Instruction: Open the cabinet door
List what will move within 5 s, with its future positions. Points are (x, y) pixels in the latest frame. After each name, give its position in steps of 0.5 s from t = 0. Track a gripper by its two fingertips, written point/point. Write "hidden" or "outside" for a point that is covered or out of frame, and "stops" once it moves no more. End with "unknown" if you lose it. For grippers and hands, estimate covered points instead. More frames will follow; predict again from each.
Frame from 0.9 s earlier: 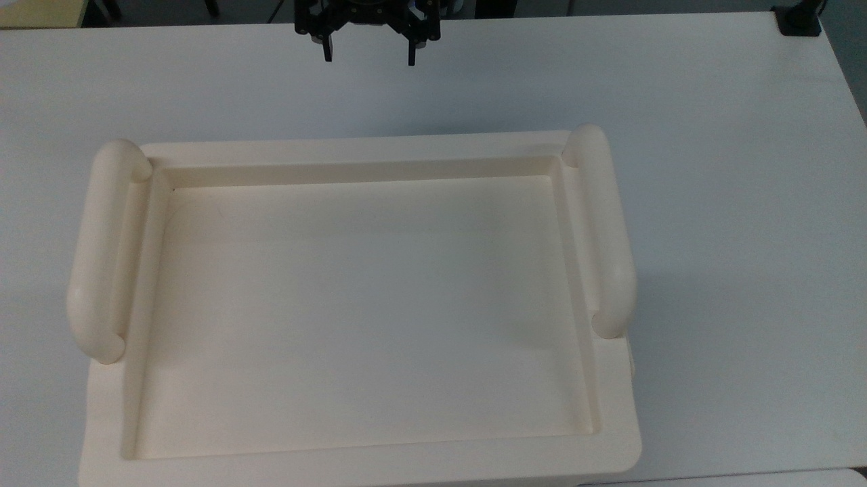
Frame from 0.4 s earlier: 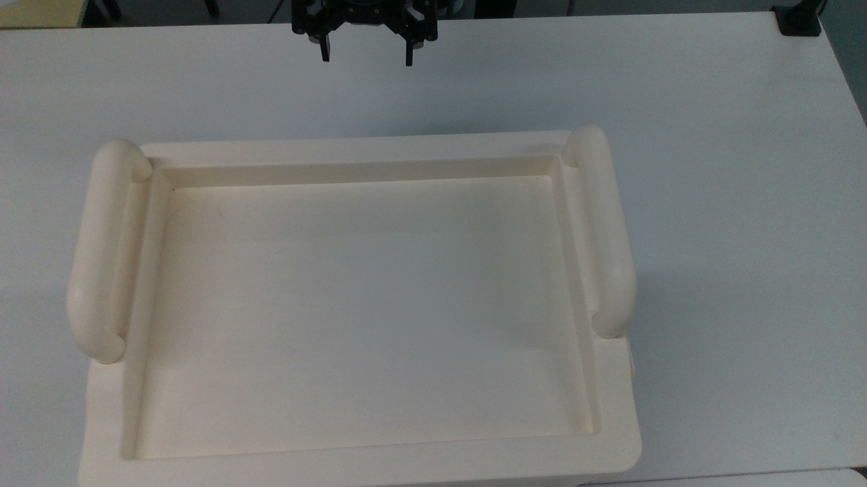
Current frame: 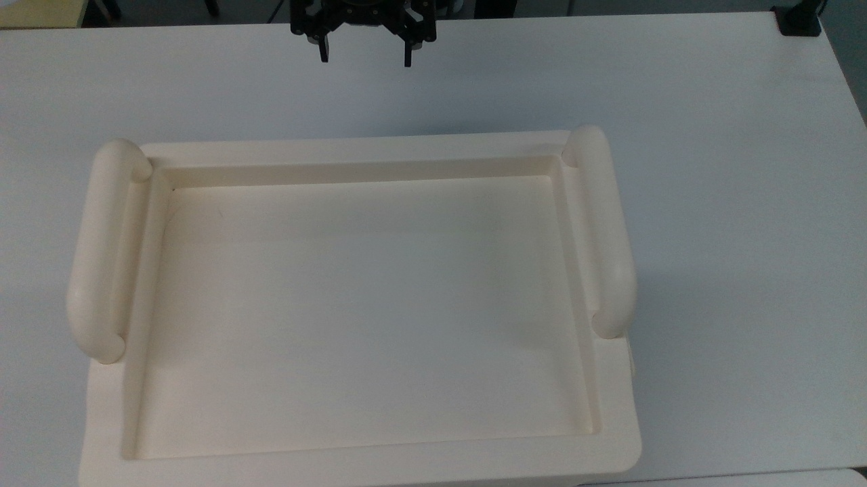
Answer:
cream cabinet door: hidden hidden hidden hidden hidden hidden hidden hidden (352, 160) (325, 132) (300, 118)
gripper: (331, 57)/(406, 61) (332, 81)/(414, 83) (387, 126)/(475, 121) (427, 151)/(520, 142) (441, 184)/(523, 176) (458, 197)/(525, 190) (481, 201)/(505, 199) (488, 191)/(501, 190) (419, 99)/(461, 100) (375, 1)/(459, 7) outside

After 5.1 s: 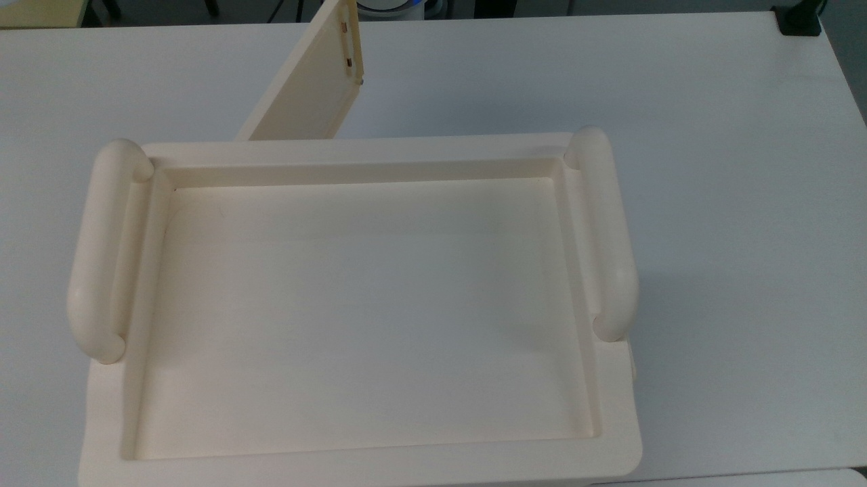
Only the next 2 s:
cream cabinet door: (294, 115) (282, 111) (214, 107) stops
gripper: outside (334, 16)/(422, 26) (294, 29)/(379, 40) (333, 57)/(410, 60) (346, 64)/(421, 63)

